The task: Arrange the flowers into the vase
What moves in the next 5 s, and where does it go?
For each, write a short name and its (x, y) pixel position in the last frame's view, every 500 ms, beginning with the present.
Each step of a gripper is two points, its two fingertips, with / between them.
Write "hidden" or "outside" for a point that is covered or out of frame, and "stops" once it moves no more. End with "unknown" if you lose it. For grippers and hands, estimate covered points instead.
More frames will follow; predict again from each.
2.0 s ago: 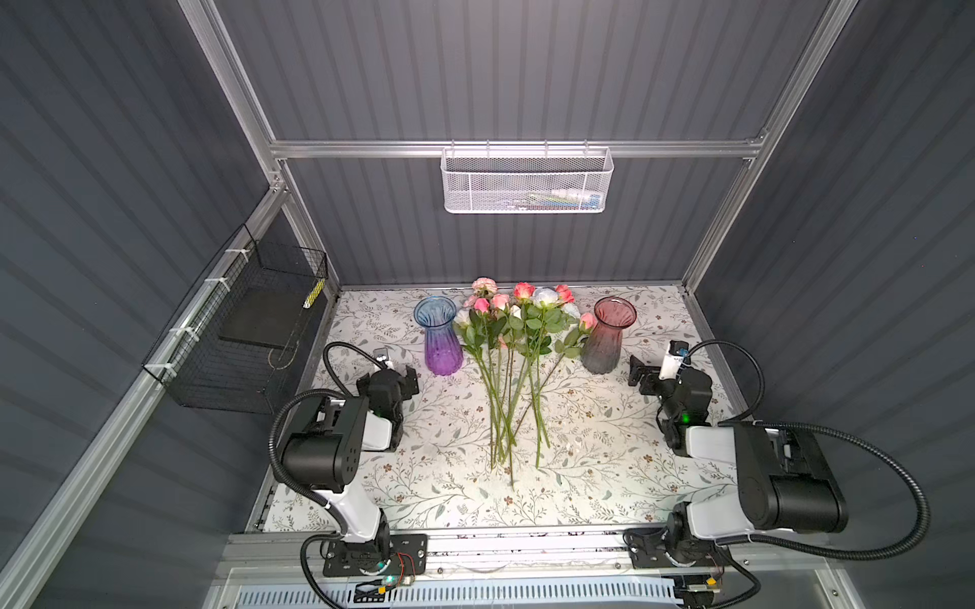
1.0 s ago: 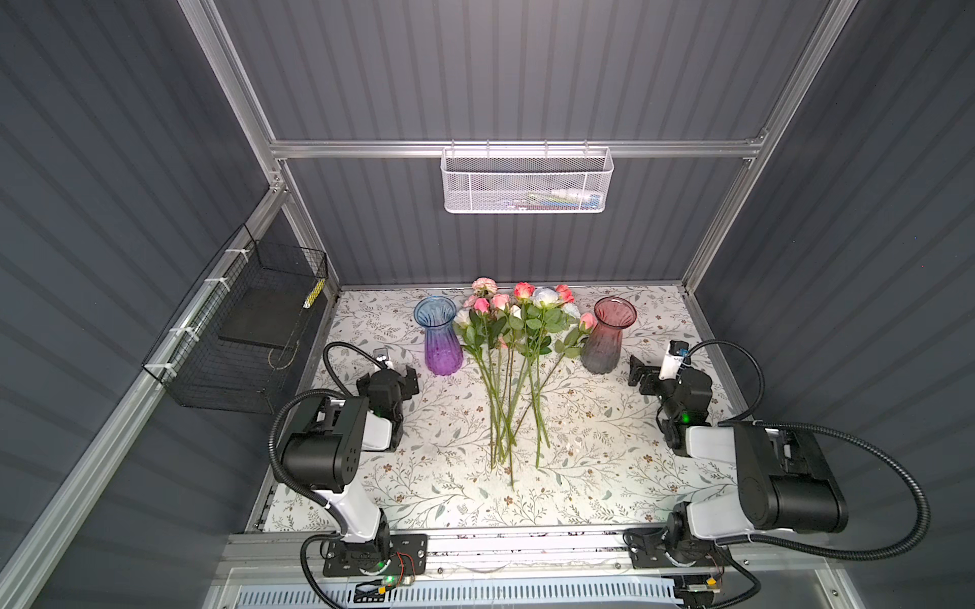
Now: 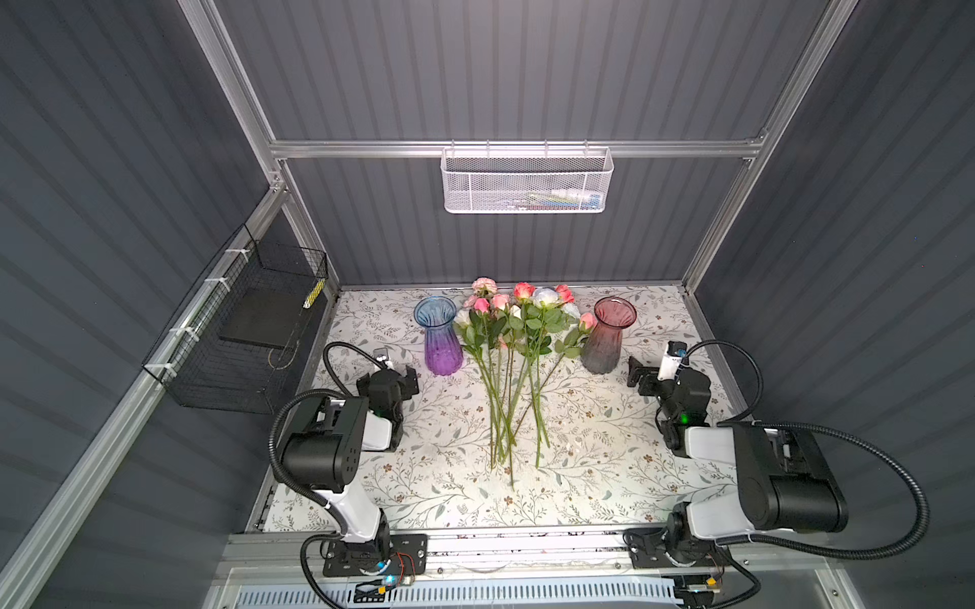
red glass vase: (606, 335) (606, 335) (606, 335) (606, 335) (606, 335) (606, 335) (605, 330) (606, 335) (610, 361) (609, 386) (608, 388)
robot's left gripper: (369, 375)/(405, 368) (360, 349)/(399, 341) (299, 318)/(345, 292) (347, 307)/(385, 289) (457, 284)/(482, 277) (469, 290)/(492, 285) (471, 302)/(495, 296) (471, 302)/(495, 296) (472, 303)/(495, 297) (485, 308)/(505, 301) (491, 308)/(511, 303)
robot's right gripper: (629, 359)/(665, 360) (657, 328)/(698, 336) (712, 310)/(745, 340) (662, 315)/(677, 326) (628, 309)/(643, 316) (625, 316)/(634, 320) (626, 314)/(630, 316) (626, 315)/(630, 317) (633, 340)/(637, 342) (633, 373)/(636, 375) (634, 370)/(647, 376)

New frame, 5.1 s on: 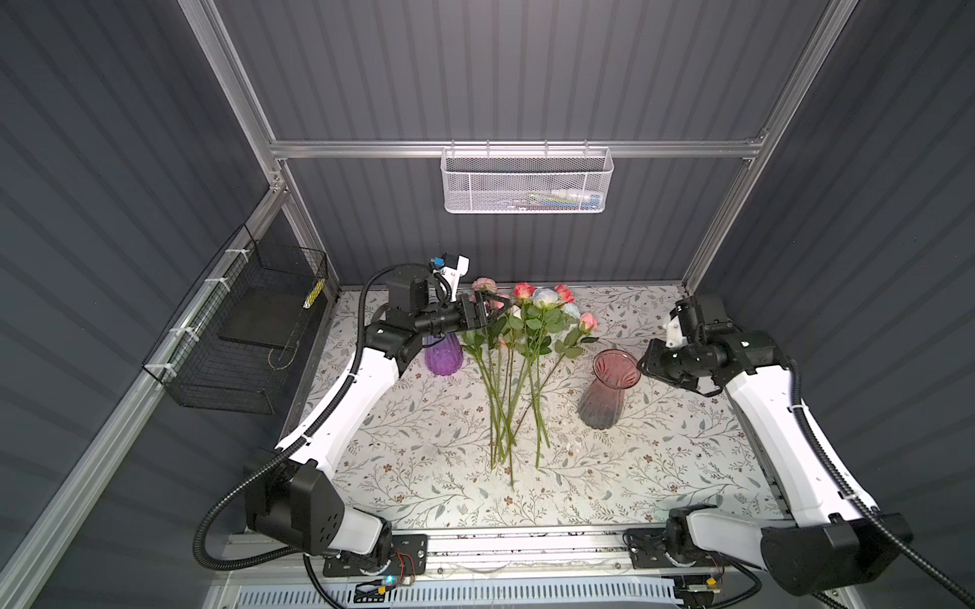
coral rose: (532, 347) (532, 347) (532, 347) (532, 347) (532, 347) (532, 341) (531, 320) (544, 281) (644, 194) (658, 223) (634, 277)
robot's left gripper: (490, 308)/(510, 304) (441, 297)/(472, 291) (419, 299)/(450, 287) (417, 301)/(445, 286) (420, 302)/(447, 287) (420, 302)/(447, 287) (422, 303)/(448, 288) (432, 298)/(456, 286) (473, 297)/(493, 295) (523, 334)/(544, 339) (522, 335)/(544, 341)
robot's right gripper: (637, 366)/(651, 371) (604, 334)/(611, 334) (528, 353)/(536, 351) (522, 366)/(532, 364) (524, 376)/(532, 374) (527, 382)/(529, 382) (529, 355)/(531, 354) (531, 349)/(533, 349) (584, 285)/(587, 284) (634, 303)/(637, 303) (612, 345)/(616, 345)

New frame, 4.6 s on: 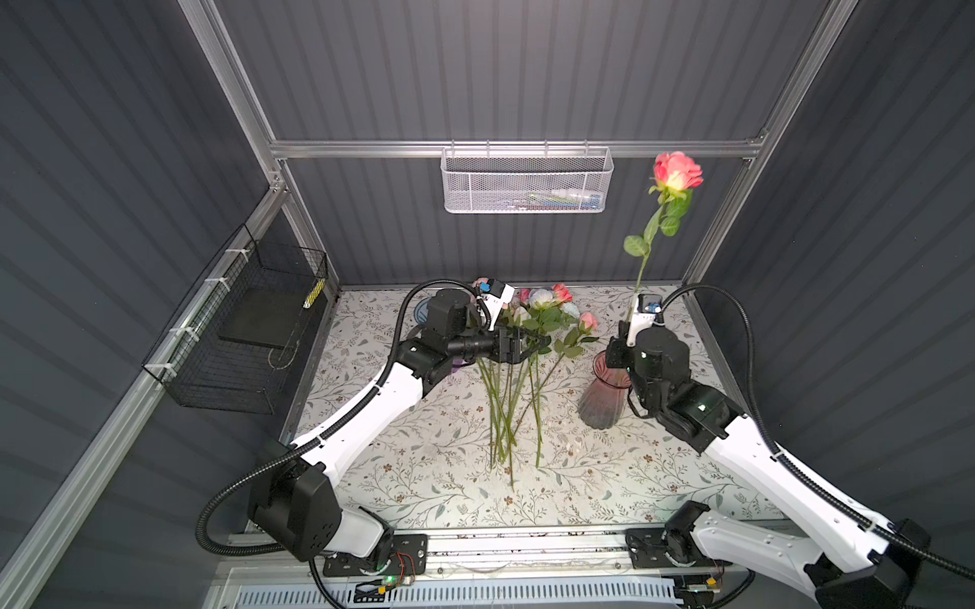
coral rose: (651, 247) (628, 289) (616, 298) (606, 298) stops
white rose: (539, 356) (539, 356) (539, 356) (539, 356) (539, 356) (539, 356) (539, 356) (541, 355) (539, 326) (537, 299) (572, 303)
robot's left gripper: (523, 335)/(545, 340) (520, 333)/(543, 339) (518, 332)/(542, 339) (518, 341)/(533, 343) (531, 370)/(546, 372) (533, 376)/(542, 377) (536, 369)/(546, 371) (539, 371)/(540, 371) (539, 333)/(541, 333) (522, 336)/(524, 336) (572, 352)/(573, 353)
robot's right gripper: (621, 323)/(624, 323) (612, 349)/(618, 350) (617, 355)/(628, 356) (638, 342)/(661, 346) (655, 382)/(683, 396) (653, 392)/(680, 406) (657, 392)/(683, 407) (656, 396)/(682, 410) (654, 393)/(681, 406) (655, 389)/(682, 403) (636, 353)/(657, 355)

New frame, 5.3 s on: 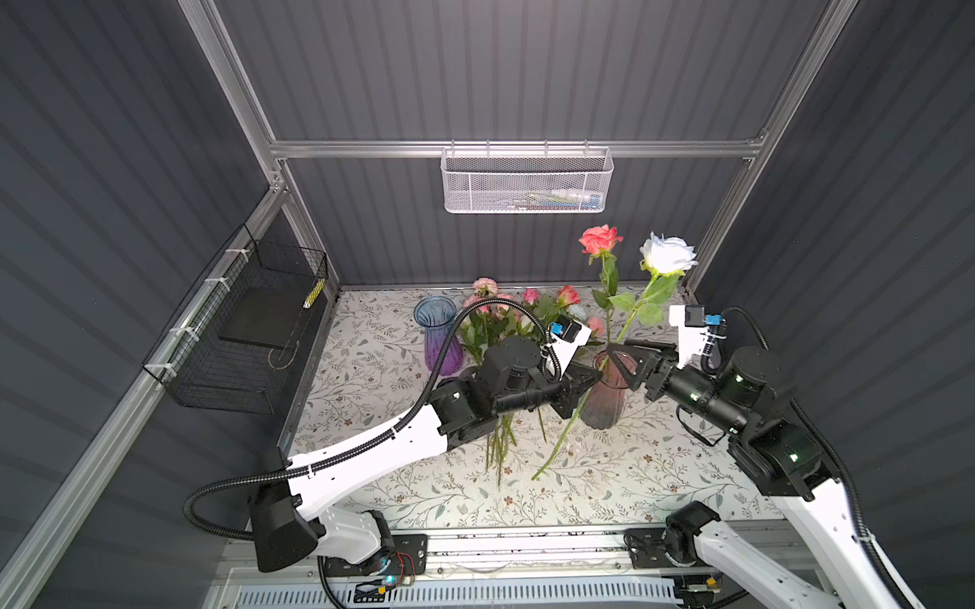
white rose: (625, 324) (623, 323) (634, 295) (690, 226) (687, 255) (658, 299) (650, 306) stops
robot's left gripper: (599, 373)/(600, 374) (599, 372)/(600, 373) (563, 359)/(591, 378) (498, 365)/(531, 381) (502, 367)/(538, 384) (511, 366)/(551, 382) (504, 361)/(518, 363) (534, 367)/(546, 375) (529, 386)/(539, 396) stops
robot's right gripper: (608, 347)/(624, 343) (601, 346)/(604, 345) (610, 328)/(611, 328) (675, 256)/(678, 255) (667, 292)/(671, 292) (644, 329)/(664, 331) (663, 345)/(686, 350) (649, 374)/(673, 379) stops

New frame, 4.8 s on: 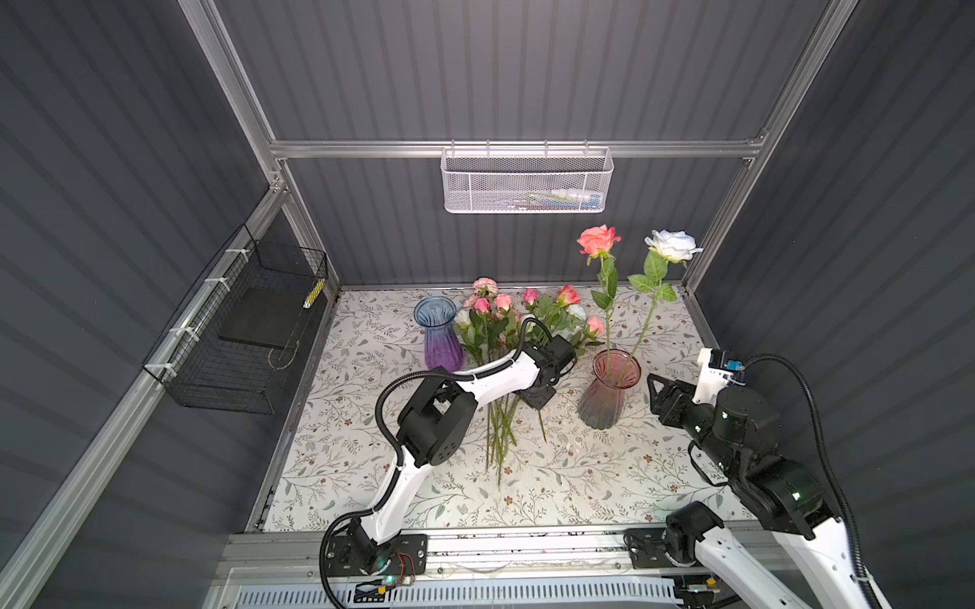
pale pink rose: (561, 359) (563, 361) (557, 338) (526, 302) (548, 287) (607, 288) (612, 283) (653, 259) (694, 237) (651, 282) (633, 309)
robot's left gripper: (525, 392)/(533, 399) (530, 397)/(531, 398) (534, 378)/(535, 379) (497, 382)/(498, 383) (513, 362)/(515, 363) (572, 382)/(574, 384) (576, 384)/(577, 385) (525, 366)/(556, 389) (500, 367)/(533, 387) (498, 369)/(532, 389) (504, 371)/(540, 392)
robot's right gripper: (649, 376)/(674, 382) (651, 376)/(676, 382) (655, 377)/(680, 383) (656, 367)/(679, 372) (617, 348)/(635, 348) (583, 345)/(598, 341) (580, 336)/(581, 335) (604, 316)/(605, 315) (657, 275)/(659, 275) (635, 309)/(641, 310) (619, 339)/(640, 340)

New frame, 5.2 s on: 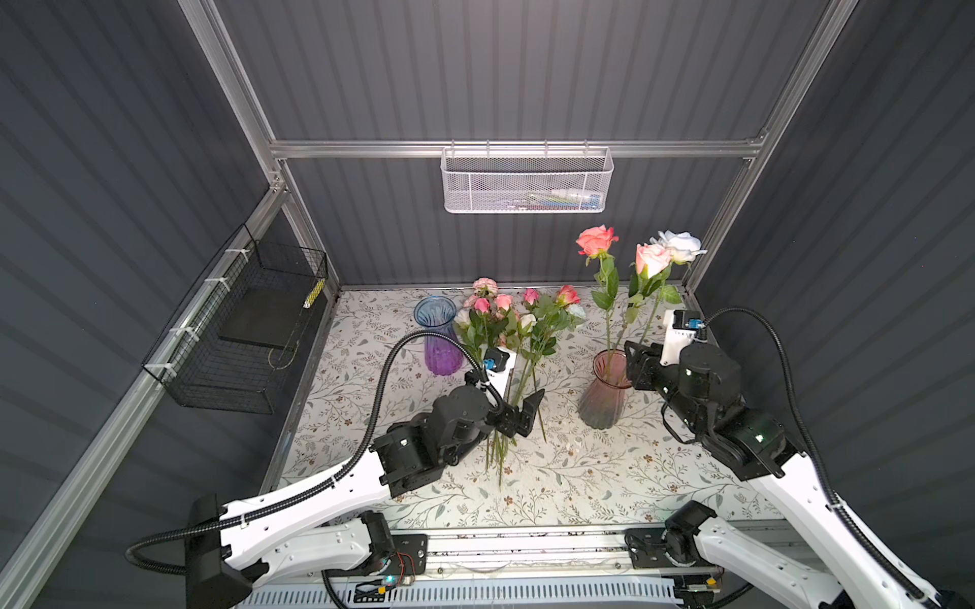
salmon pink rose: (541, 350) (541, 350) (541, 350) (541, 350) (548, 334) (546, 306) (569, 295) (580, 298) (577, 301) (589, 295) (623, 263)
robot's left gripper: (503, 372)/(543, 392) (496, 364)/(513, 366) (526, 359)/(539, 363) (523, 372)/(528, 374) (526, 374)/(527, 375) (531, 336)/(533, 336) (536, 354)/(537, 354) (553, 371)/(555, 372) (549, 374)/(550, 376) (540, 370)/(559, 382) (489, 357)/(528, 373)
robot's right gripper: (626, 344)/(651, 346) (637, 371)/(657, 374) (634, 386)/(650, 390) (634, 386)/(651, 390) (634, 385)/(652, 390) (630, 382)/(650, 386) (597, 367)/(616, 365) (553, 351)/(565, 345) (548, 347)/(554, 344) (552, 346)/(554, 345) (597, 299)/(599, 298)

